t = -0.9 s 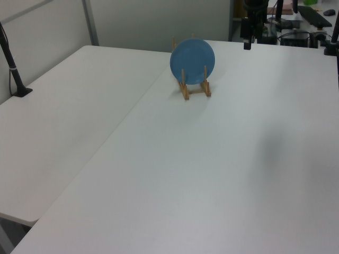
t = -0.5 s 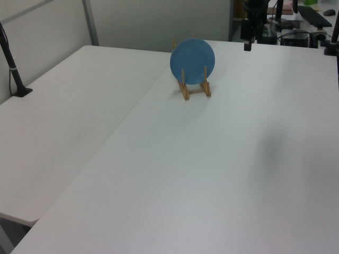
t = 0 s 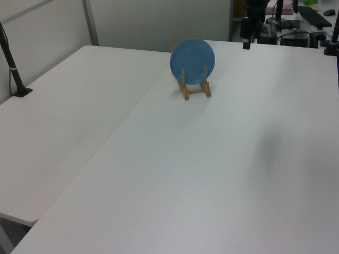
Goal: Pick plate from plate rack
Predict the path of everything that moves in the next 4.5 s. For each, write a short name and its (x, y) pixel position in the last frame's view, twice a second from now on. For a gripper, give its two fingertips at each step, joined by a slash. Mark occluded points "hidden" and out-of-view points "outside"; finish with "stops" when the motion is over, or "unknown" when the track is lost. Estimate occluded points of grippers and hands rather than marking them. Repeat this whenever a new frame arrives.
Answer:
blue plate: (192, 61) (192, 61) (192, 61) (192, 61) (193, 61) (190, 48) (186, 42) (206, 71) (242, 104) (262, 119)
gripper: (255, 38)/(246, 48) (228, 32)/(217, 42) (216, 34)/(208, 41) (215, 41)/(208, 48) (211, 44)/(209, 47) (210, 41)/(209, 41) (207, 20)/(206, 20) (217, 59)/(216, 59) (247, 85)/(248, 85) (247, 110)/(249, 111)

